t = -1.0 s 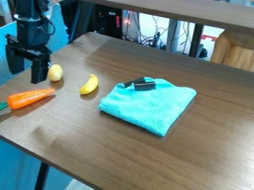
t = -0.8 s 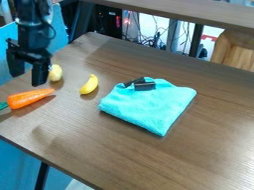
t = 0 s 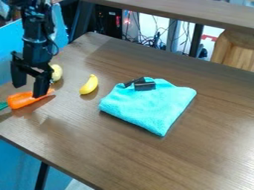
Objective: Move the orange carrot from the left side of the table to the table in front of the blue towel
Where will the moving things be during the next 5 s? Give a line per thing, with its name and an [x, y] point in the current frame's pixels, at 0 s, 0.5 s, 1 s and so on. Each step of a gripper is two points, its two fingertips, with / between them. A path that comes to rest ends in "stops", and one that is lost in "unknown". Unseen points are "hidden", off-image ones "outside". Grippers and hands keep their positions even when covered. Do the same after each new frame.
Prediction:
orange toy carrot: [25, 99] [25, 99] [25, 102] [36, 85] [46, 68] [66, 61] [119, 91] [160, 124] [171, 152] [171, 161] [172, 162]
black robot gripper: [20, 86]/[39, 96] [21, 88]/[40, 99] [22, 95]/[40, 105] [34, 76]/[51, 84] [46, 58]/[61, 64] [67, 49]/[81, 53] [119, 79]/[134, 83] [158, 111]/[174, 115] [170, 138]/[186, 145] [170, 149]/[186, 156] [170, 152]/[189, 160]

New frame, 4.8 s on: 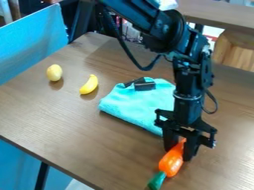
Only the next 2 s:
orange toy carrot: [171, 163] [173, 161] [173, 160] [172, 157] [175, 160]
black robot gripper: [170, 151]/[187, 160] [169, 152]/[191, 161] [165, 150]/[192, 163] [168, 136]/[196, 151] [145, 74]/[173, 82]

